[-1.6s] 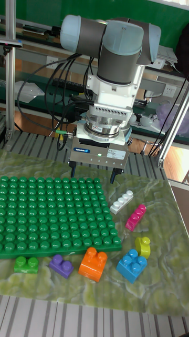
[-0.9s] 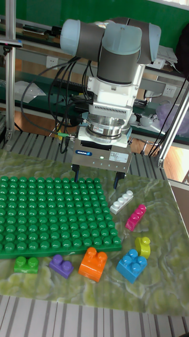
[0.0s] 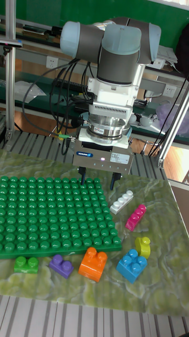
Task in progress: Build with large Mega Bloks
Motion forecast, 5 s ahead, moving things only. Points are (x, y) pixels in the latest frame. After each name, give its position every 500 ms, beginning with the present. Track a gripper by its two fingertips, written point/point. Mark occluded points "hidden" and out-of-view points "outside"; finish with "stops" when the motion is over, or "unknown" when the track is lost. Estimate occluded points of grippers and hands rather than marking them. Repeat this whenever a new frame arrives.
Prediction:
black two-finger gripper: (82, 185)/(111, 190) (89, 186)/(105, 189) (94, 188)/(101, 189) (95, 188)/(100, 189) (95, 187)/(99, 188) (94, 184)/(98, 185) (93, 181)/(97, 182) (93, 181)/(98, 181) stops

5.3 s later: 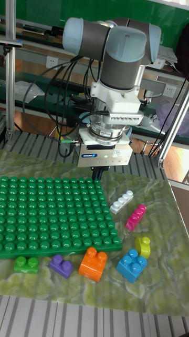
black two-finger gripper: (94, 180)/(99, 180) (93, 181)/(98, 181) (97, 189)/(102, 189) (105, 203)/(109, 203) (112, 217)/(117, 216) (115, 222)/(120, 222) (116, 231)/(123, 228) (119, 245)/(129, 239) (122, 258)/(134, 249) (123, 264)/(137, 253) (124, 264)/(137, 253)

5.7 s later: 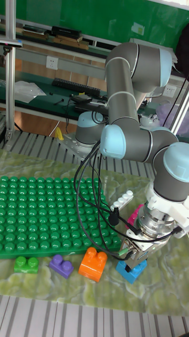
blue four-stud block: (131, 267) (131, 267) (131, 267) (131, 267) (131, 267) (132, 267) (132, 267) (134, 263) (128, 254) (116, 243) (103, 232)
black two-finger gripper: (124, 265)/(137, 253) (123, 267)/(138, 253) (122, 268)/(139, 253) (121, 269)/(138, 253) (121, 270)/(138, 254) (122, 269)/(138, 256) (123, 268)/(138, 257) (125, 264)/(141, 255) (118, 256)/(135, 248) (106, 245)/(124, 239) (93, 235)/(113, 229)

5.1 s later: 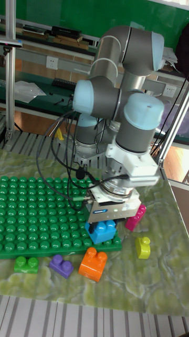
blue four-stud block: (101, 229) (93, 228) (86, 226) (85, 223) (84, 221) (82, 219) (81, 217) stops
black two-finger gripper: (91, 232)/(111, 227) (83, 231)/(104, 227) (74, 229)/(98, 226) (74, 226)/(97, 224) (73, 224)/(96, 222) (71, 221)/(95, 220) (70, 220)/(94, 219) stops

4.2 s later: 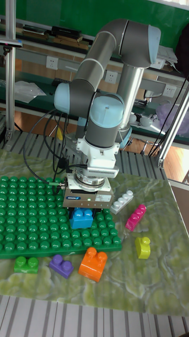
black two-finger gripper: (70, 218)/(93, 218) (69, 219)/(93, 218) (69, 219)/(92, 219) (68, 219)/(92, 219) (68, 219)/(92, 218) (69, 218)/(92, 217) (69, 218)/(92, 216) (69, 218)/(93, 216) (67, 219)/(95, 216) (69, 215)/(96, 212) (71, 209)/(95, 207)

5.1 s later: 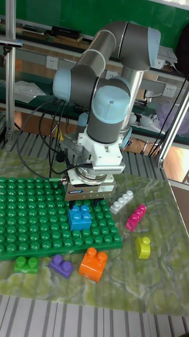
black two-finger gripper: (71, 209)/(95, 207) (74, 212)/(93, 211) (77, 212)/(94, 211) (81, 213)/(94, 213) (83, 214)/(93, 214) (81, 215)/(91, 215) (79, 216)/(89, 216) (79, 216)/(89, 216) stops

